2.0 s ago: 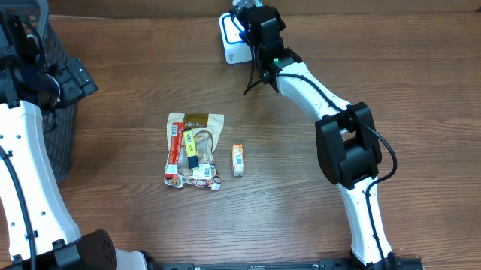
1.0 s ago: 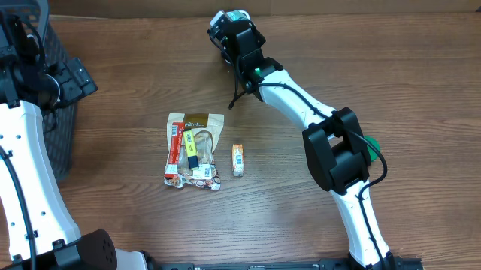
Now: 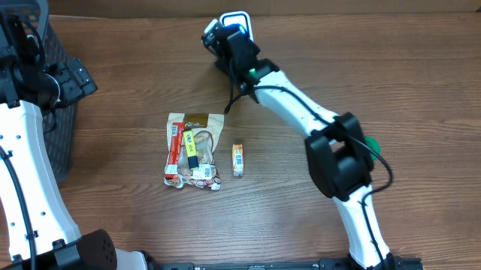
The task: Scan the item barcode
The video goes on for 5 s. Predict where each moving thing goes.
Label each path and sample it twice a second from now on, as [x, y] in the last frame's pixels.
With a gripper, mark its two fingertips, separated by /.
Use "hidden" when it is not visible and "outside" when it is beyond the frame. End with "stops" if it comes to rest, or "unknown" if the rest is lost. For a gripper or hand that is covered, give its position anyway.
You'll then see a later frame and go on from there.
teal packet: [240, 35] [291, 86] [315, 125] [316, 127] [317, 128] [317, 128] [317, 128] [317, 128] [317, 128] [320, 129] [323, 129]
robot's right gripper: [235, 45]/[235, 45] [292, 82]/[292, 82] [321, 116]/[322, 116] [321, 110]/[336, 107] [316, 118]/[329, 118] [316, 127]/[329, 126] [315, 120]/[329, 120] [293, 113]/[304, 112] [280, 116]/[291, 114] [294, 132]/[306, 130] [296, 127]/[309, 126]

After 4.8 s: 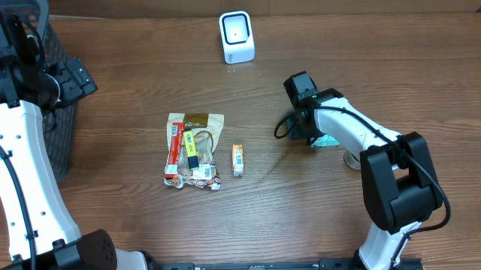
teal packet: [322, 130] [324, 127] [334, 126] [343, 124] stops
robot's right gripper: [297, 131]/[309, 130] [296, 125]/[309, 124] [312, 126]/[325, 125] [310, 127]/[323, 127] [258, 147]/[272, 144] [239, 156]/[254, 153] [234, 157]/[250, 154] [234, 157]/[250, 154] [232, 160]/[247, 156] stops

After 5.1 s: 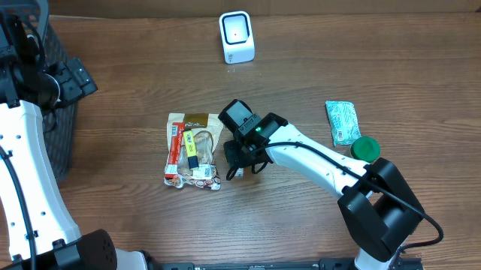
small orange tissue pack: [238, 160] [242, 160] [245, 159] [249, 159] hidden hidden hidden [260, 150] stops
robot's right gripper: [230, 162]/[245, 157] [226, 162]/[240, 158] [232, 162]/[243, 159] [246, 160]/[252, 158] [268, 146]/[273, 144] [275, 148]/[280, 145] [257, 148]/[268, 145] [251, 147]/[262, 144] [257, 145]/[266, 143] [257, 148]/[266, 146] [255, 152]/[267, 148]

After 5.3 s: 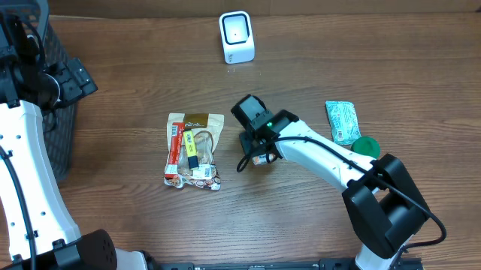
robot's right gripper: [251, 145]/[263, 140] [266, 143]/[277, 140] [263, 143]/[273, 141] [264, 153]/[273, 151] [261, 150]/[270, 148] [261, 148]/[269, 147] [263, 151]/[268, 150] [263, 146]/[266, 146] [264, 147]/[272, 145] stops

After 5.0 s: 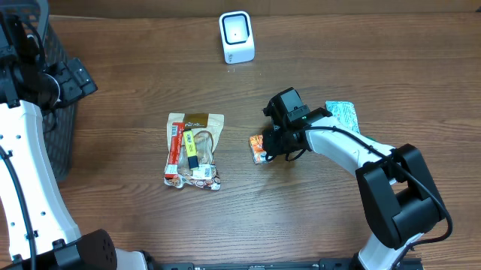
small orange tissue pack: [262, 149] [262, 149] [262, 149] [262, 149] [262, 149] [265, 151] [268, 88] hidden hidden hidden [243, 11]
robot's right gripper: [265, 148]/[271, 147] [266, 148]/[269, 147] [266, 147]/[268, 147] [267, 147]/[267, 147] [268, 147]/[268, 147] [271, 149]/[271, 149] [277, 94]/[277, 94] outside outside outside [244, 13]/[244, 13]

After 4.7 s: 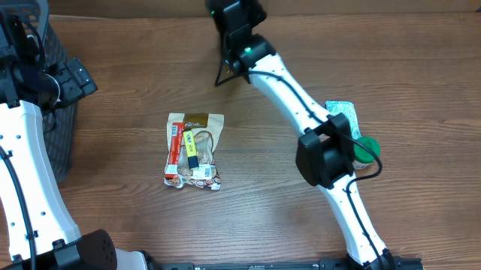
small orange tissue pack: hidden [243, 11] [243, 15] [245, 28] [279, 61] [313, 94] [341, 122] [345, 128] stops
robot's right gripper: [248, 0]/[248, 0] [244, 14]/[244, 14] [244, 19]/[244, 19] [246, 31]/[246, 31] [293, 57]/[293, 57] [338, 103]/[338, 103] [347, 118]/[351, 119] [343, 115]/[355, 118] [313, 104]/[324, 107] [237, 121]/[248, 120] [184, 151]/[193, 148]

